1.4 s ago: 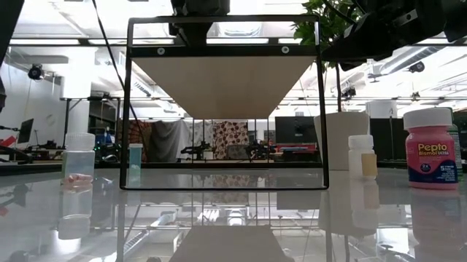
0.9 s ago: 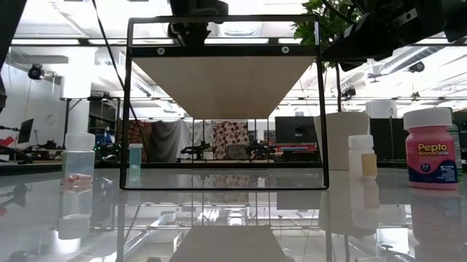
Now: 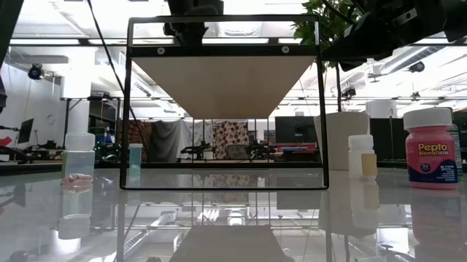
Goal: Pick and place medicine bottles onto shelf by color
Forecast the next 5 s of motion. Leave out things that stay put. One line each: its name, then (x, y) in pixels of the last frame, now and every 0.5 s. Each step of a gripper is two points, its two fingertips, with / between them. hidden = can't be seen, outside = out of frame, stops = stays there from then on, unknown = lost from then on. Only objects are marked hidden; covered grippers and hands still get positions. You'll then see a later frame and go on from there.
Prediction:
robot's left gripper: (199, 64)/(200, 64) (216, 20)/(216, 20) outside outside outside outside outside outside stops
robot's right gripper: (317, 58)/(317, 59) (317, 58)/(317, 59) (317, 58)/(317, 59) (314, 50)/(314, 50) (317, 42)/(313, 49) (385, 41)/(377, 63) (374, 52)/(365, 67) (374, 61)/(362, 75) (366, 115)/(355, 115) (367, 143)/(356, 141) (363, 152)/(355, 150)

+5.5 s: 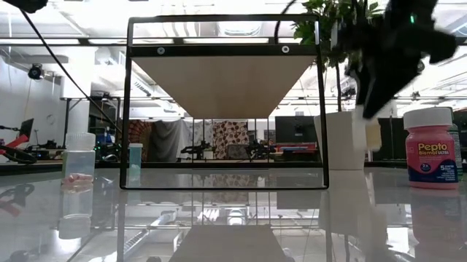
white bottle with tan label: (366, 129) (337, 76) (308, 23) (276, 30) hidden hidden hidden hidden hidden hidden hidden
robot's right gripper: (364, 119)/(357, 120) (335, 37)/(331, 43) (303, 14)/(300, 21) (271, 25)/(269, 30) (241, 52)/(239, 55) (232, 70)/(232, 72) (233, 73)/(233, 76) (232, 58)/(233, 62) (269, 48)/(268, 53) (254, 80)/(254, 83) (239, 82)/(239, 82)

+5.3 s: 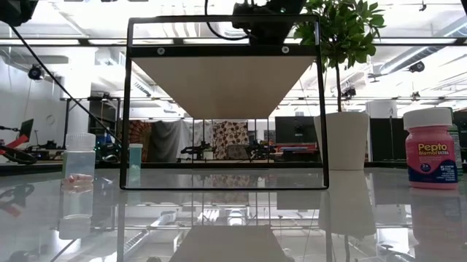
white bottle with tan label: hidden hidden (143, 154) (144, 165) stops
robot's left gripper: outside outside outside (152, 55)/(153, 55) (142, 112)/(145, 115) (141, 142)/(144, 145) (138, 153)/(140, 156) (140, 123)/(141, 124) (181, 50)/(182, 46) (199, 56)/(200, 52) (189, 61)/(190, 57)
robot's right gripper: (242, 85)/(242, 85) (218, 81)/(218, 81) (220, 82)/(220, 82) (262, 43)/(262, 43) (289, 30)/(289, 30) (296, 36)/(296, 36) (296, 37)/(296, 37) (309, 48)/(309, 48) (322, 51)/(322, 51) (339, 53)/(339, 53) (346, 53)/(346, 53)

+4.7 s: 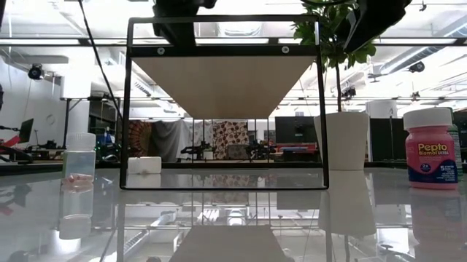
pink Pepto Bismol bottle: (431, 148) (431, 148) (431, 148) (431, 148) (431, 148) (427, 148) (425, 115) (337, 40) hidden hidden hidden
robot's left gripper: (191, 59)/(192, 56) (188, 62)/(189, 58) (184, 58)/(186, 51) (197, 16)/(198, 4) outside outside outside outside outside outside outside
robot's right gripper: (344, 53)/(344, 53) (346, 53)/(346, 53) (352, 43)/(352, 43) (405, 33)/(397, 41) (455, 80)/(406, 103) (440, 123)/(406, 130) (433, 83)/(407, 97) outside/(329, 6) (255, 8)/(257, 17) (238, 58)/(242, 61) (243, 80)/(247, 83)

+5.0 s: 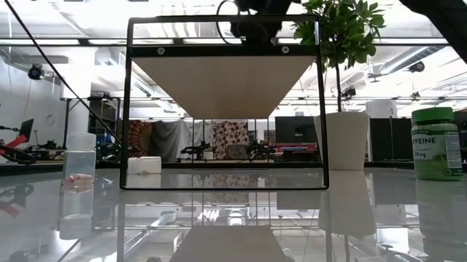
robot's left gripper: outside outside outside outside (172, 12)/(172, 12) (172, 66)/(172, 66) (188, 87)/(188, 87) (191, 94)/(191, 94) (185, 57)/(185, 57) outside outside
robot's right gripper: (243, 80)/(247, 83) (242, 89)/(247, 92) (242, 88)/(248, 91) (245, 46)/(249, 54) outside outside outside outside (336, 4)/(333, 8) (431, 18)/(426, 22) outside

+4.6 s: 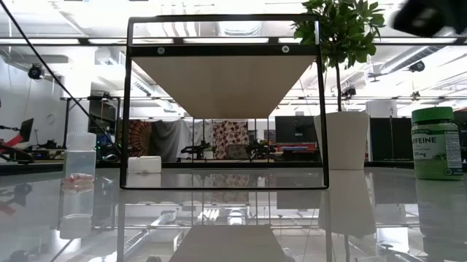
slim white bottle: hidden hidden hidden hidden hidden hidden (312, 7) (292, 23) (275, 36) (271, 36) hidden
robot's right gripper: outside outside outside outside outside outside outside/(311, 2) (276, 26)/(278, 34) (271, 37)/(273, 44) (251, 43)/(254, 49) (248, 64)/(249, 70)

